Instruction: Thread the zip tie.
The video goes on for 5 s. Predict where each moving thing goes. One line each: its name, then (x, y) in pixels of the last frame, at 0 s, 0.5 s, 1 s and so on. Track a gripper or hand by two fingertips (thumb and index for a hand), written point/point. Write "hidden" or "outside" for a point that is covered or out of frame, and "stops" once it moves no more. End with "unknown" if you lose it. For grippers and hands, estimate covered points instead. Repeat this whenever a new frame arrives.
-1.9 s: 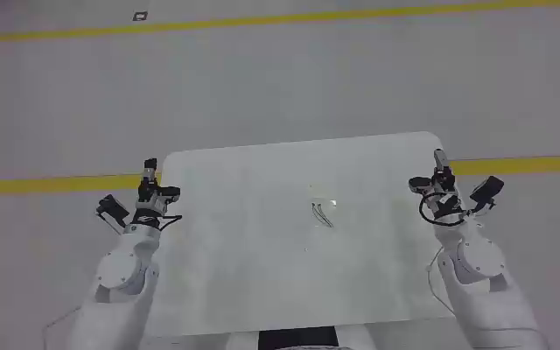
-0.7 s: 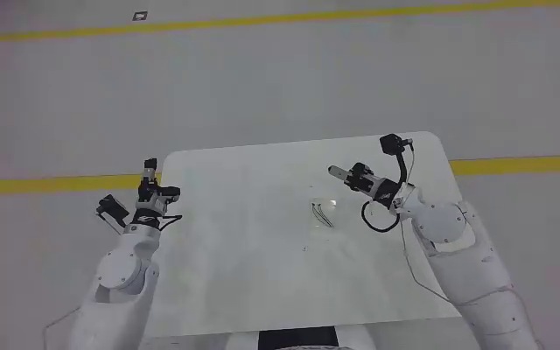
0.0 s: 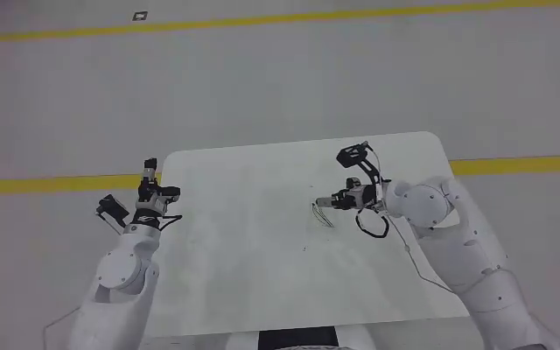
robot's right gripper: (315, 204)/(349, 188) (315, 219)/(348, 192) (316, 237)/(345, 201) (301, 232)/(334, 200) (297, 235)/(329, 204) (292, 233)/(327, 203) (298, 231)/(333, 203) (299, 227)/(335, 199) (314, 220)/(330, 209) (317, 219)/(324, 214) (318, 217)/(323, 214)

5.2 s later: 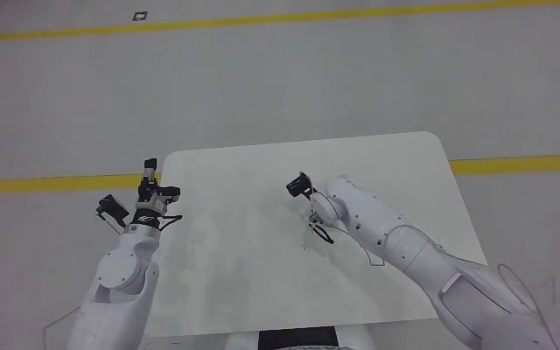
black zip tie: (321, 216) (321, 216) (321, 216) (321, 216) (315, 214) (306, 211) (292, 205) (284, 202) (280, 202) stops
robot's left gripper: (171, 189)/(150, 159) (171, 189)/(150, 159) (171, 189)/(150, 159) (171, 189)/(150, 159) (171, 189)/(150, 159) (172, 189)/(151, 159) (200, 204)/(197, 181) (219, 212)/(217, 187) (230, 214)/(229, 188) (255, 219)/(257, 195) (259, 229)/(263, 207)
robot's right gripper: (316, 218)/(322, 214) (313, 218)/(322, 211) (318, 217)/(318, 217) (319, 215)/(320, 214) (319, 214)/(319, 214) (309, 213)/(309, 212) (286, 203)/(286, 203) (279, 200)/(279, 200) stops

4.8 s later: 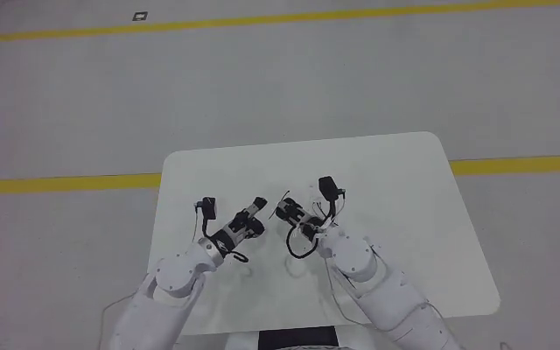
black zip tie: (279, 205) (278, 204) (278, 204) (277, 204) (275, 205) (273, 205) (268, 212) (263, 221) (258, 230) (255, 237) (260, 237)
robot's left gripper: (258, 222)/(262, 199) (254, 226)/(259, 207) (261, 218)/(263, 199) (262, 219)/(266, 201) (267, 217)/(269, 205) (269, 212)/(270, 211) (267, 213)/(267, 213) (264, 224)/(264, 224) (254, 236)/(254, 235) (245, 243)/(245, 242) (250, 243)/(250, 243)
robot's right gripper: (278, 202)/(278, 203) (280, 198)/(280, 198) (276, 201)/(277, 202) (278, 202)/(278, 202) (275, 203)/(275, 203) (273, 203)/(273, 204) (273, 202)/(278, 207) (273, 204)/(288, 229) (288, 192)/(290, 228) (284, 202)/(284, 239) (288, 209)/(282, 249)

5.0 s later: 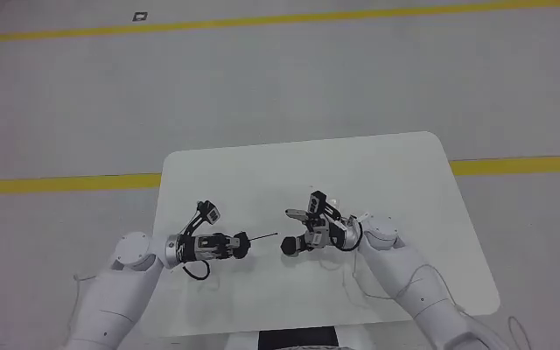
robot's left gripper: (250, 243)/(250, 243) (251, 242)/(251, 242) (251, 242)/(251, 242) (251, 242)/(251, 242) (251, 242)/(251, 242) (251, 242)/(251, 242) (250, 253)/(239, 231) (257, 254)/(242, 231) (262, 252)/(248, 230) stops
robot's right gripper: (288, 209)/(282, 249) (281, 224)/(276, 251) (272, 230)/(270, 242) (274, 230)/(272, 238) (274, 232)/(274, 233) (276, 231)/(276, 231) (276, 232)/(276, 232) (268, 230)/(268, 231) (262, 233)/(262, 233) (273, 224)/(273, 225) (264, 237)/(264, 237)

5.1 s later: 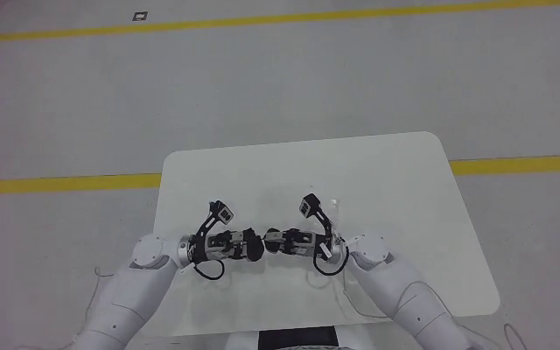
black zip tie: (250, 241) (250, 244) (249, 246) (249, 247) (249, 248) (247, 248) (248, 246) (223, 225) (227, 216) stops
robot's left gripper: (263, 249)/(251, 233) (263, 249)/(256, 238) (264, 249)/(258, 241) (264, 249)/(261, 243) (262, 247)/(262, 247) (259, 248)/(259, 248) (259, 245)/(259, 245) (235, 224)/(235, 224) (238, 215)/(238, 215) stops
robot's right gripper: (264, 237)/(264, 237) (264, 240)/(264, 240) (264, 243)/(264, 244) (263, 244)/(263, 244) (262, 246)/(262, 246) (276, 229)/(275, 242) (285, 223)/(283, 241) (282, 232)/(303, 223) (287, 226)/(316, 205) (291, 219)/(323, 194) (293, 222)/(324, 199)

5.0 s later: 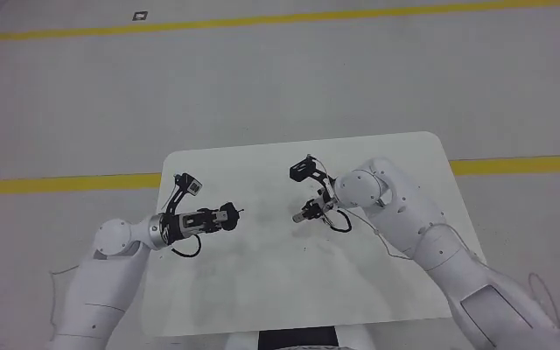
robot's right gripper: (293, 222)/(324, 199) (292, 225)/(325, 203) (294, 223)/(328, 202) (296, 218)/(331, 199) (303, 217)/(331, 201) (313, 212)/(323, 207) (311, 213)/(323, 207) (317, 209)/(317, 209) (318, 207)/(319, 207) (318, 212)/(318, 211) (316, 214)/(319, 212)

